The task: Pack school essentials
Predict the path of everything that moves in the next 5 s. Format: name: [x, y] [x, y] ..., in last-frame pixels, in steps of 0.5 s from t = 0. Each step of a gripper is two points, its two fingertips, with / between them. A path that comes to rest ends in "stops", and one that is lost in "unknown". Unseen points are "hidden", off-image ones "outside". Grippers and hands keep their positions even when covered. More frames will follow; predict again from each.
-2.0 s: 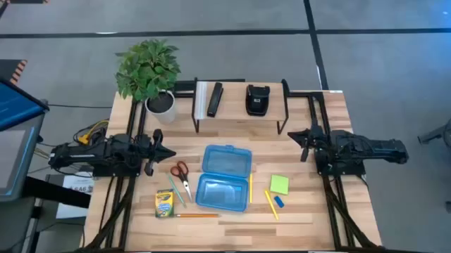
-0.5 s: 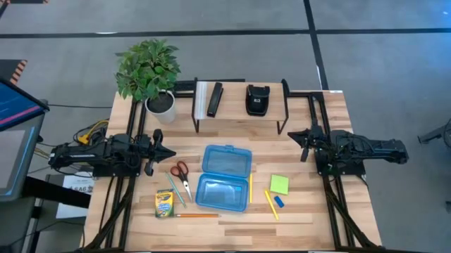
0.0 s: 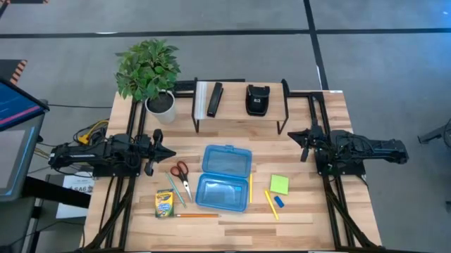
robot's left gripper: [176, 154]/[176, 154] [176, 154]/[176, 154] [176, 154]/[176, 154] [176, 154]/[176, 154] [176, 154]/[176, 154] [176, 150]/[176, 150] [177, 153]/[177, 154] [182, 160]/[181, 168] [183, 171]/[180, 179] [181, 169]/[178, 177] [185, 170]/[181, 178]

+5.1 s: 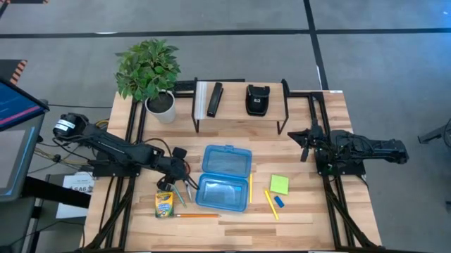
red-handled scissors: [184, 177] [184, 177] [183, 176] [182, 174] [181, 174] [180, 173] [178, 172] [174, 171] [171, 170] [171, 174] [173, 180]
robot's left gripper: [185, 170]/[181, 178] [185, 170]/[179, 182] [184, 173]/[180, 181] [182, 174]/[179, 178] [176, 168]/[174, 171] [179, 172]/[177, 175] [181, 168]/[175, 177] [176, 172]/[175, 174] [175, 165]/[174, 168] [181, 169]/[181, 169] [187, 175]/[187, 176]

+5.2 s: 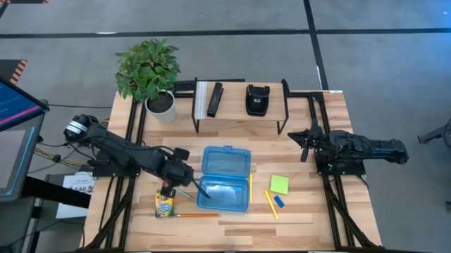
red-handled scissors: [174, 183] [173, 179] [173, 178] [173, 177] [173, 177] [187, 183] [203, 189] [215, 194] [217, 199] stops
robot's left gripper: [183, 172]/[182, 177] [180, 172]/[178, 183] [181, 169]/[179, 183] [179, 172]/[178, 180] [178, 172]/[178, 175] [178, 166]/[178, 169] [205, 182]/[204, 185] [222, 187]/[221, 190] [224, 188]/[224, 188] [224, 182]/[223, 184] [202, 183]/[201, 184]

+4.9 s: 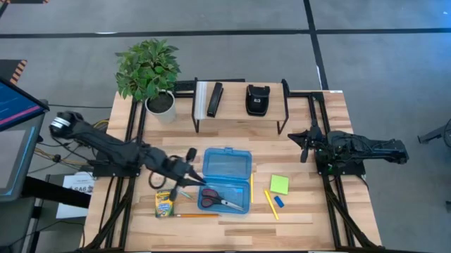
robot's left gripper: [206, 183]/[206, 184] [191, 186]/[190, 187] [178, 180]/[177, 181] [177, 179]/[176, 180] [181, 170]/[181, 171] [178, 166]/[177, 167] stops
robot's right gripper: [287, 135]/[288, 135] [287, 136]/[288, 135] [289, 130]/[289, 129] [289, 130]/[289, 129] [296, 116]/[296, 116] [291, 126]/[291, 126] [269, 140]/[270, 139] [266, 175]/[267, 174] [269, 199]/[275, 192] [266, 204]/[271, 197] [269, 202]/[271, 199]

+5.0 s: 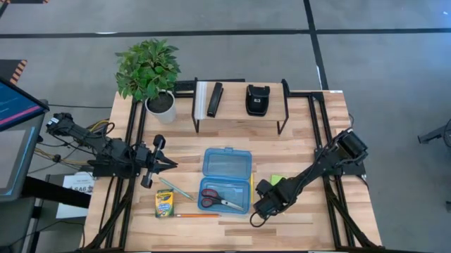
yellow marker: [271, 204] [268, 202] [242, 190] [229, 183] hidden [224, 192] stops
robot's right gripper: [268, 202]/[271, 199] [265, 204]/[266, 203] [235, 190]/[235, 189] [223, 184]/[223, 184] [224, 189]/[224, 187] [227, 193]/[228, 183] [259, 204]/[262, 194] [276, 202]/[280, 195] [276, 204]/[281, 197] [279, 202]/[280, 200] [274, 205]/[274, 204]

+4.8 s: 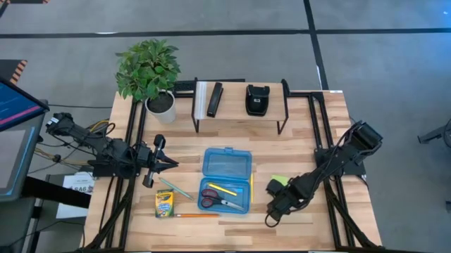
robot's right gripper: [277, 204]/[278, 203] [270, 207]/[272, 204] [271, 208]/[271, 200] [277, 206]/[276, 195] [281, 207]/[280, 198] [279, 203]/[278, 202] [272, 196]/[272, 196] [268, 201]/[268, 196] [264, 202]/[270, 193] [261, 202]/[269, 194] [268, 207]/[274, 199]

